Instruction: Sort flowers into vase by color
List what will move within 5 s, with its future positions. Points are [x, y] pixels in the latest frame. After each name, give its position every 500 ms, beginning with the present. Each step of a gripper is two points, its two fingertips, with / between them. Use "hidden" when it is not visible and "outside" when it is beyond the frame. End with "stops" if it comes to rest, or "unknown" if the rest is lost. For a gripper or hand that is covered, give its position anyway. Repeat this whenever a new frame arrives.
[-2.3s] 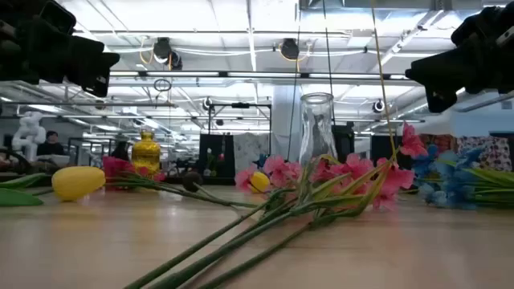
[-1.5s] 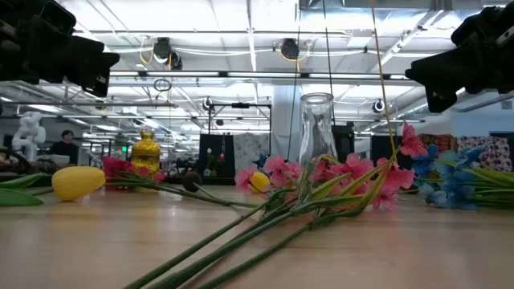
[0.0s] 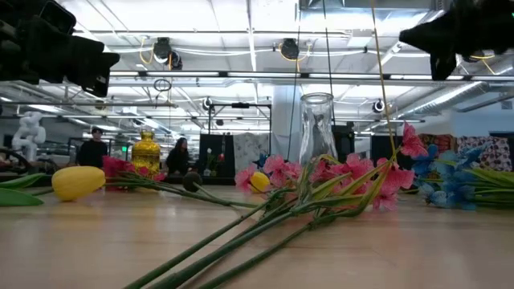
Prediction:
blue flower bunch: [467, 180] [467, 180] [467, 180] [467, 180] [468, 181] [465, 175] [433, 117] [401, 58] [363, 24] [315, 29] [300, 34]
robot's right gripper: [398, 38]/[398, 39] [385, 63]/[385, 63] [468, 96]/[470, 98] outside outside outside outside [399, 11]/[399, 11] outside outside [294, 29]/[294, 29]

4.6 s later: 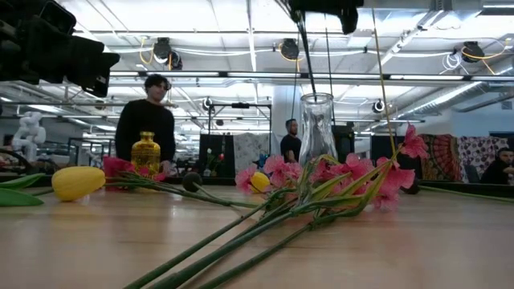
blue flower bunch: [303, 31] [299, 35] [300, 43] [303, 53] [307, 56] stops
robot's left gripper: [116, 60]/[101, 50] [116, 60]/[101, 50] [116, 60]/[101, 50] [116, 60]/[101, 50] [116, 60]/[101, 50] [116, 59]/[101, 49] [135, 41]/[131, 27] [167, 39]/[173, 28] [150, 115]/[165, 111] [140, 149]/[156, 148] [128, 173]/[146, 174]
robot's right gripper: [291, 6]/[291, 6] [297, 44]/[297, 44] [311, 81]/[311, 82] [312, 80]/[315, 88] [340, 58]/[344, 69] [414, 68]/[422, 75] [485, 111]/[491, 116] [505, 154]/[506, 159] [455, 133]/[455, 137] [453, 130]/[452, 134] [453, 130]/[451, 134]

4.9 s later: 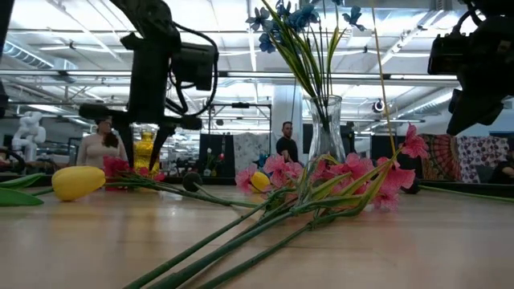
red flower bunch: [148, 181] [145, 183] [142, 182] [154, 137] [166, 92] [177, 47] [172, 47] [158, 39] [151, 40] [149, 46] [148, 51]
robot's left gripper: [131, 169]/[148, 170] [129, 187]/[147, 189] [136, 189]/[138, 189] [142, 143]/[144, 143] [160, 70]/[162, 69] [179, 44]/[180, 44] [174, 47]/[174, 46] [155, 33]/[156, 33] [148, 39]/[149, 39] [148, 36]/[148, 36] [148, 45]/[148, 45]
robot's right gripper: [453, 130]/[451, 134] [453, 130]/[451, 134] [452, 129]/[450, 134] [447, 126]/[446, 130] [440, 126]/[439, 130] [424, 123]/[425, 128] [421, 127]/[424, 131] [418, 126]/[421, 130] stops

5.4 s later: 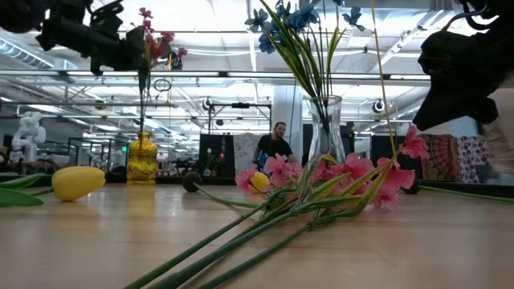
red flower bunch: [148, 71] [145, 90] [147, 95] stops
robot's left gripper: [148, 67]/[149, 67] [144, 91]/[147, 90] [142, 92]/[150, 89] [136, 84]/[145, 80] [129, 78]/[138, 72] [123, 85]/[133, 78] [133, 89]/[142, 80] [149, 101]/[158, 92] [159, 107]/[168, 97] [152, 106]/[162, 97] [97, 114]/[110, 103]
robot's right gripper: [416, 126]/[419, 129] [416, 126]/[419, 130] [416, 126]/[419, 130] [416, 126]/[419, 129] [406, 120]/[410, 123] [406, 119]/[409, 123] [406, 119]/[409, 123] [406, 119]/[409, 123] [406, 119]/[409, 123] [407, 120]/[410, 124] [411, 123]/[413, 126]

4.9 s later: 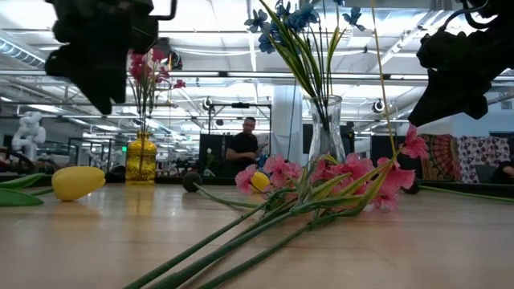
yellow tulip: [48, 188] [48, 188] [49, 188] [77, 155] [145, 71] [126, 53] [158, 50] [189, 50] [166, 47] [147, 40] [146, 50]
robot's left gripper: [108, 113]/[120, 103] [43, 139]/[53, 132] outside [22, 197]/[22, 198] [154, 54]/[154, 54] [129, 31]/[129, 31] [144, 36]/[144, 36] [200, 33]/[200, 33] [167, 35]/[167, 35] [147, 24]/[147, 24] [141, 32]/[141, 32]
robot's right gripper: [411, 123]/[413, 126] [413, 124]/[415, 127] [416, 125]/[418, 128] [416, 125]/[417, 128] [415, 125]/[417, 128] [407, 120]/[409, 123] [404, 118]/[407, 121] stops

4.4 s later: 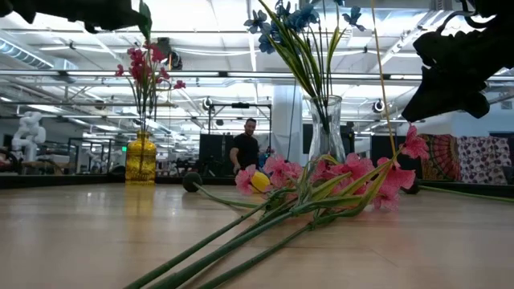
yellow tulip: [148, 38] [146, 48] [144, 59] [142, 69] [140, 93] [141, 101] stops
robot's left gripper: [148, 22]/[148, 22] [142, 32]/[142, 32] [145, 41]/[145, 41] [146, 56]/[146, 56] [142, 78]/[144, 78] [139, 90]/[147, 89] [144, 74]/[152, 72] [137, 80]/[145, 77] [130, 92]/[138, 87] [134, 93]/[141, 87] [138, 107]/[144, 99]
robot's right gripper: [404, 118]/[407, 121] [402, 116]/[406, 119] [402, 116]/[406, 119] [402, 116]/[406, 119] [402, 116]/[405, 119] [402, 115]/[405, 119] [389, 104]/[392, 108] [369, 91]/[373, 95] [381, 110]/[382, 110] [392, 127]/[397, 130] [420, 164]/[434, 165]

